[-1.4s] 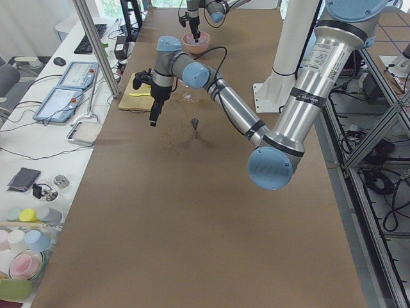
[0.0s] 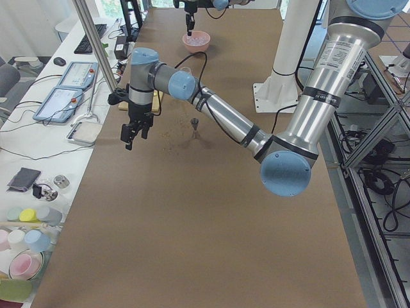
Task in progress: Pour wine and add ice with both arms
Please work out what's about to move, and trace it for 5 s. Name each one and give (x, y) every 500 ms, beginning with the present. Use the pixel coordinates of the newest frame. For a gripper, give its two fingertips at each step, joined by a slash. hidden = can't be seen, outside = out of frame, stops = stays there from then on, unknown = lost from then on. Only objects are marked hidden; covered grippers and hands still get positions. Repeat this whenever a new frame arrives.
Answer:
clear ice cube: (190, 35) (189, 47) (188, 56) (188, 61) (187, 65) (187, 70) (186, 76) (186, 80) stops
robot's left gripper: (131, 147)/(145, 137) (130, 177)/(143, 163) (133, 184)/(144, 169) (132, 186)/(143, 170) (131, 186)/(142, 171) (132, 179)/(143, 162) (133, 180)/(144, 163) (139, 192)/(149, 175) (152, 214)/(159, 194) (164, 222)/(168, 201) (173, 229)/(175, 205)
robot's right gripper: (190, 36)/(189, 34) (189, 46)/(189, 45) (188, 58)/(188, 57) (187, 64)/(186, 63) (187, 66)/(187, 63) (187, 53)/(186, 49) (185, 22)/(185, 19) (190, 7)/(188, 1) (195, 6)/(193, 0) (199, 5)/outside (200, 2)/outside

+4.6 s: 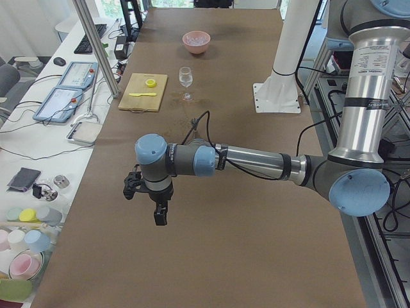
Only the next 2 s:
robot's left gripper: (164, 223)/(168, 201) (174, 228)/(176, 204) (173, 221)/(176, 198) stops

